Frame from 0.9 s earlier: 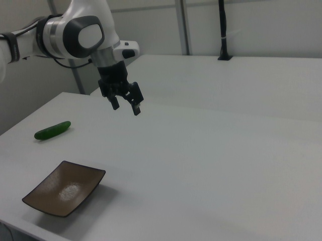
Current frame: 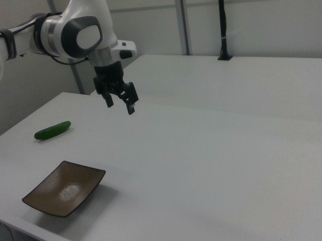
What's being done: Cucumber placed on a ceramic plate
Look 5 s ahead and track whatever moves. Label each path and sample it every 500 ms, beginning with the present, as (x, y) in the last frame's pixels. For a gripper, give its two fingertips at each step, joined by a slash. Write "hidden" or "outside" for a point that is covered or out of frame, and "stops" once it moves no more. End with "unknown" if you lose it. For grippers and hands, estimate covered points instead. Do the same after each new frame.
green cucumber: (53, 131) (53, 131) (53, 131) (53, 131) (53, 131) (53, 131) (53, 130) (52, 129) (52, 126) stops
gripper: (130, 112)/(111, 106) (88, 102)/(69, 94) (70, 108)/(54, 101) (51, 115)/(40, 104) (48, 126)/(41, 114) (51, 132)/(44, 121) (54, 138)/(46, 127) (53, 136)/(49, 131) (54, 135)/(50, 130) (53, 125)/(49, 120) (52, 116)/(47, 111)

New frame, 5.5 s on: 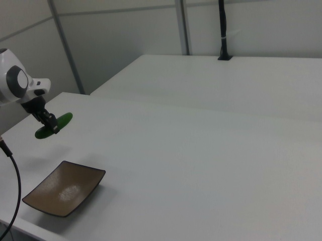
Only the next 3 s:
green cucumber: (54, 126) (62, 153) (69, 180) (71, 186) (71, 187) (67, 188) (62, 189)
gripper: (57, 133)/(52, 131) (57, 159)/(49, 158) (60, 171)/(47, 170) (63, 162)/(47, 160) (89, 136)/(72, 133) (117, 122)/(97, 117) (124, 119)/(104, 115)

